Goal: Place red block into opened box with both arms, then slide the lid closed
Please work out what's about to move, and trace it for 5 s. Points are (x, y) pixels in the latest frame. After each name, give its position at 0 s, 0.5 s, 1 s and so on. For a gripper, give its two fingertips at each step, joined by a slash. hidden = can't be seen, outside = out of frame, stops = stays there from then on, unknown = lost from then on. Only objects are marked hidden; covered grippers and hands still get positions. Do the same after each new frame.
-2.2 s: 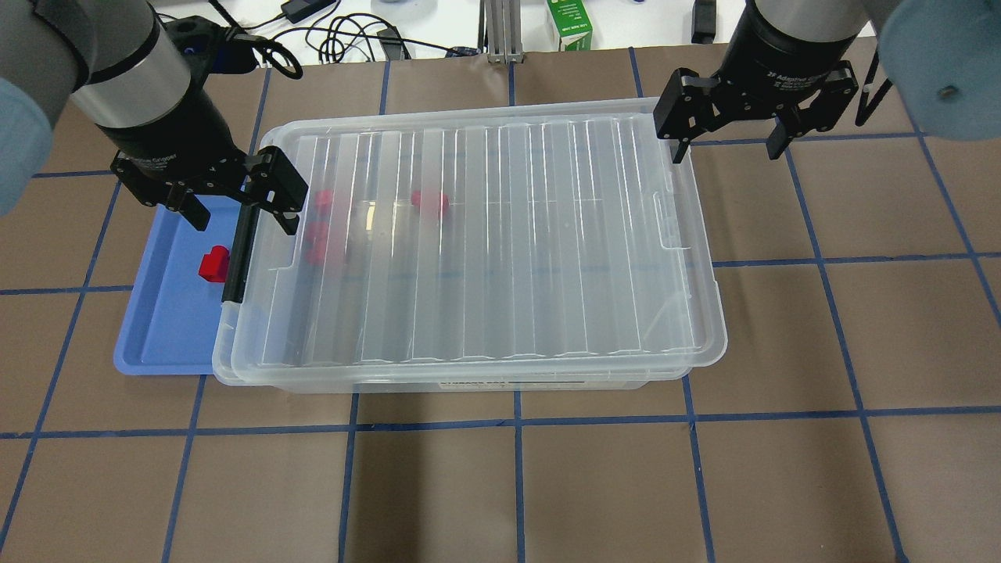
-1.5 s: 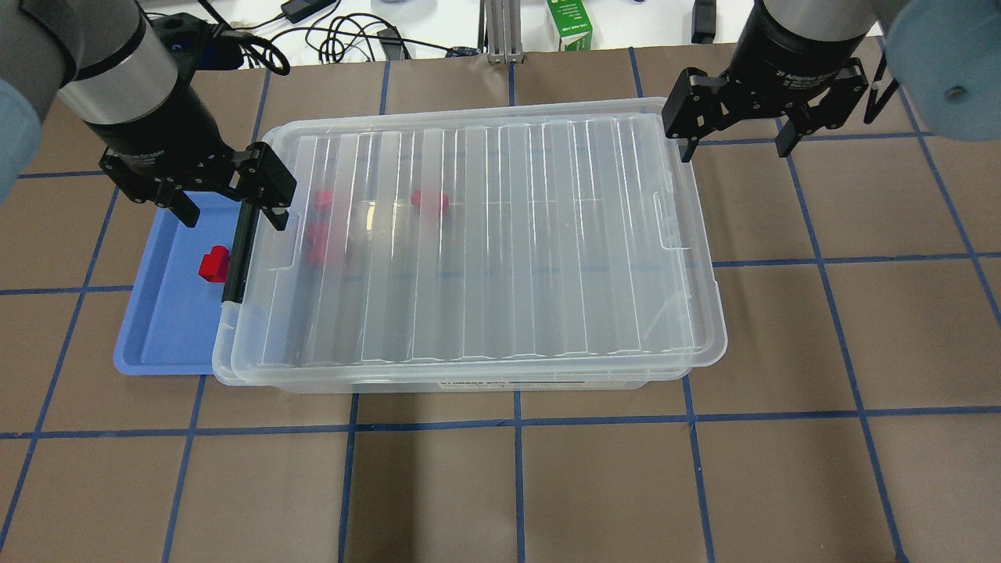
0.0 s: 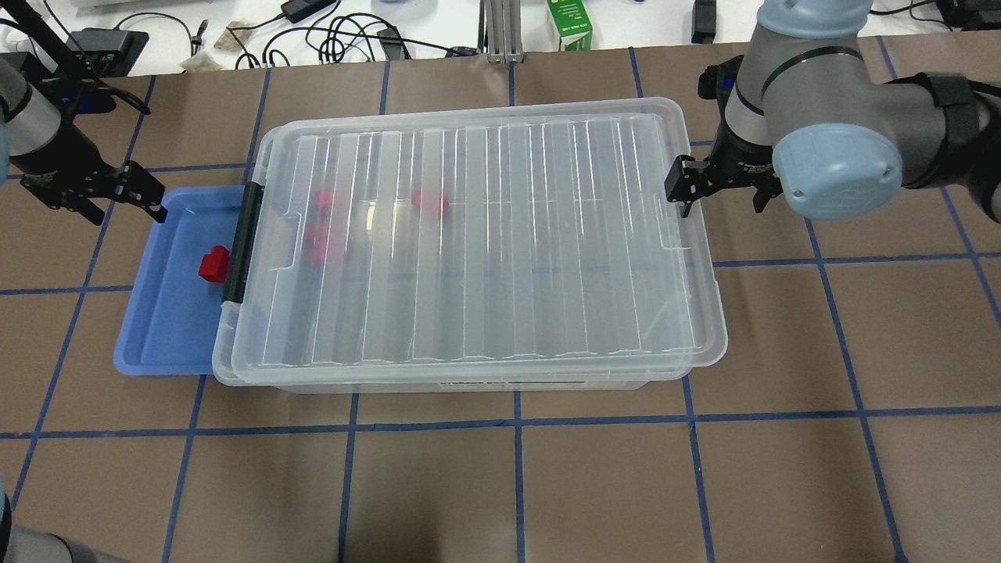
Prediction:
red block: (214, 264) (214, 264) (214, 264) (213, 265) (199, 251) (167, 207) (166, 169) (222, 165) (292, 206) (320, 235) (347, 263)
clear ribbed plastic lid: (475, 242) (541, 240) (600, 238) (644, 238) (655, 238) stops
robot's left gripper: (105, 222)/(163, 220) (152, 247)/(203, 245) (173, 261)/(222, 259) (189, 273)/(230, 271) (196, 263)/(215, 262) (164, 214)/(184, 214) (142, 162)/(165, 164) (230, 167)/(254, 168) (291, 218)/(314, 219) (326, 255)/(347, 255) (341, 268)/(361, 268)
robot's right gripper: (688, 209)/(756, 206) (744, 203)/(811, 196) (804, 202)/(872, 190) (846, 205)/(913, 190) (859, 205)/(927, 191) (874, 176)/(947, 161) (924, 132)/outside (895, 126)/(984, 111) (750, 137)/(838, 131) (717, 134)/(804, 131) (717, 132)/(805, 129)

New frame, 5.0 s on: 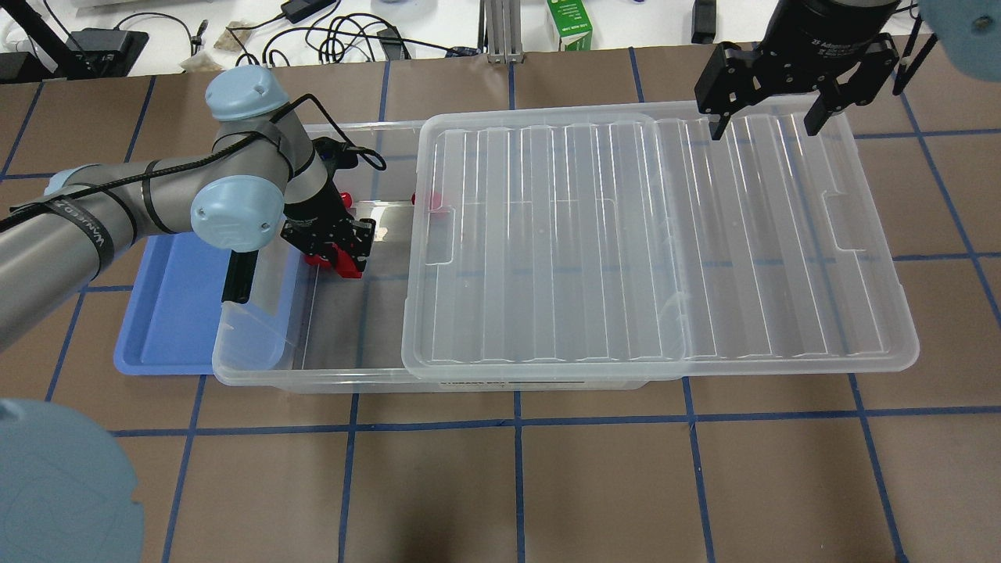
clear ribbed plastic lid: (655, 238) (655, 238) (655, 238) (655, 238) (655, 238) (655, 238) (655, 238) (655, 238) (655, 238) (653, 238) (633, 237)
robot's left gripper: (341, 268)/(361, 268) (348, 278)/(367, 279) (348, 280)/(371, 280) (325, 256)/(377, 258) (286, 221)/(346, 224) (231, 201)/(304, 205) (217, 217)/(295, 220) (224, 231)/(302, 233) (222, 235)/(299, 237) (217, 239)/(294, 241) (213, 239)/(291, 241)
robot's right gripper: (717, 132)/(805, 129) (720, 131)/(808, 128) (721, 132)/(809, 128) (722, 132)/(810, 128) (722, 132)/(810, 128) (729, 130)/(817, 125) (842, 121)/(930, 110) (954, 141)/outside (927, 195)/(997, 184) (900, 231)/(965, 223) (881, 240)/(946, 237)

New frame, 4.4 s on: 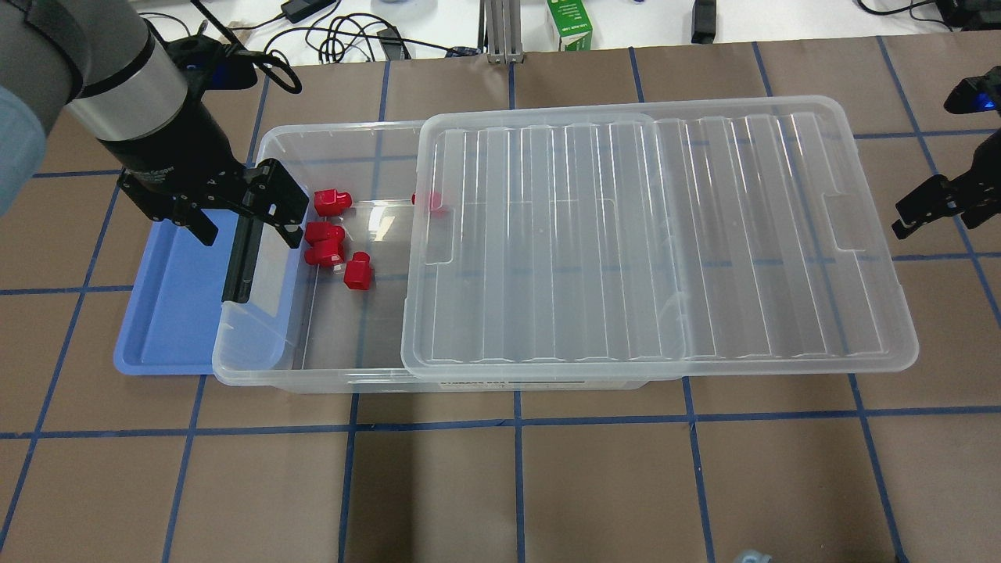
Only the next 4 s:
clear ribbed plastic lid: (655, 238) (635, 237) (615, 236) (571, 238) (513, 242) (486, 243) (468, 244) stops
robot's right gripper: (901, 230)/(966, 221) (883, 239)/(949, 236) (850, 236)/(916, 237) (796, 223)/(863, 226) (740, 217)/(807, 221) (704, 216)/(770, 219) (705, 195)/(773, 195) (732, 146)/(812, 146) (696, 151)/(782, 150)

